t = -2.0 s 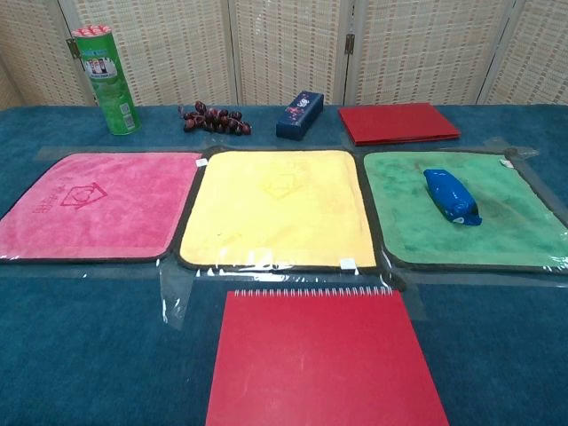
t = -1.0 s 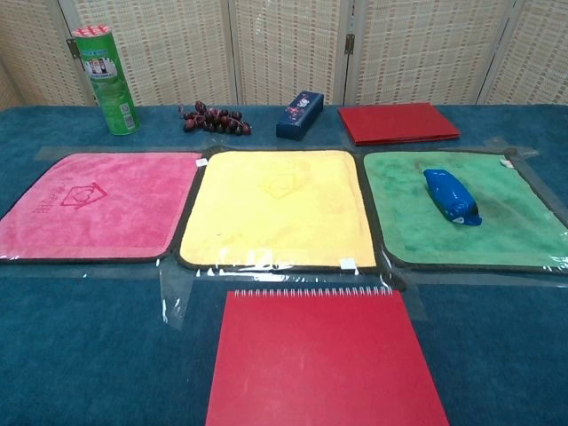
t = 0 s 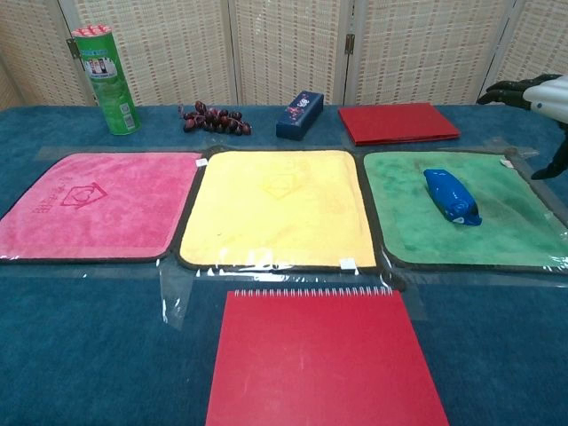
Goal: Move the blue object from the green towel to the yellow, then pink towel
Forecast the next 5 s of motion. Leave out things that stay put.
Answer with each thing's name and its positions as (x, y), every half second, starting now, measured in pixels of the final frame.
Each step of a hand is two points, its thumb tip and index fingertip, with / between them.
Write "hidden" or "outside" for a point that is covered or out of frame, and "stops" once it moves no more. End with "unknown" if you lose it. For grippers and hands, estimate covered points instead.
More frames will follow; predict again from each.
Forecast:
blue snack packet: (452, 196) (452, 196) (452, 196) (406, 185) (411, 195) (411, 195) (383, 197) (320, 206) (291, 212) (291, 213) (285, 213)
right robot hand: (532, 178)/(477, 102) (496, 188)/(446, 118) (475, 201)/(419, 137) (399, 190)/(349, 122) (409, 171)/(356, 99) (451, 182)/(400, 117) (409, 196)/(359, 133) (344, 196)/(292, 131) (323, 194)/(268, 125) (344, 199)/(285, 132) (308, 210)/(249, 148)

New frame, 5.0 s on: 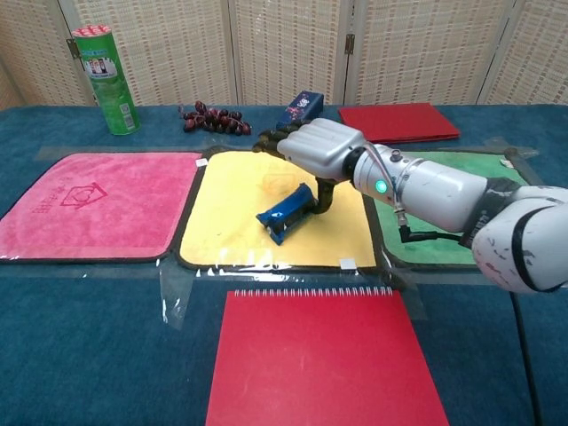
blue snack packet: (288, 213) (243, 215) (257, 218) (258, 218) (258, 218) (258, 218) (258, 218) (258, 218) (234, 215) (176, 205) (152, 204)
left robot hand: outside outside outside (0, 133)/(35, 79) (121, 148)/(194, 121) (232, 172)/(289, 166) (252, 205)/(292, 200) (254, 225)/(282, 220) (232, 229)/(248, 225) (176, 210)/(184, 208) (142, 188)/(153, 184)
right robot hand: (311, 210)/(253, 149) (257, 202)/(194, 139) (316, 174)/(240, 104) (511, 137)/(441, 28) outside outside outside outside outside outside outside

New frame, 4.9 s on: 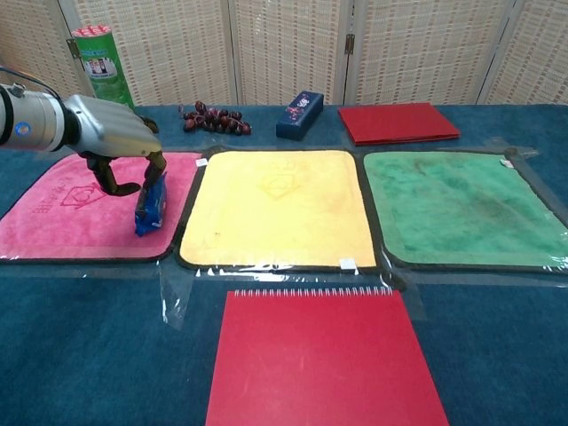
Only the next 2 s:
blue snack packet: (152, 204) (152, 204) (144, 205) (119, 202) (109, 201)
left robot hand: (138, 187)/(146, 185) (166, 195)/(196, 182) (141, 222)/(154, 216) (120, 189)/(137, 181) (45, 137)/(62, 110)

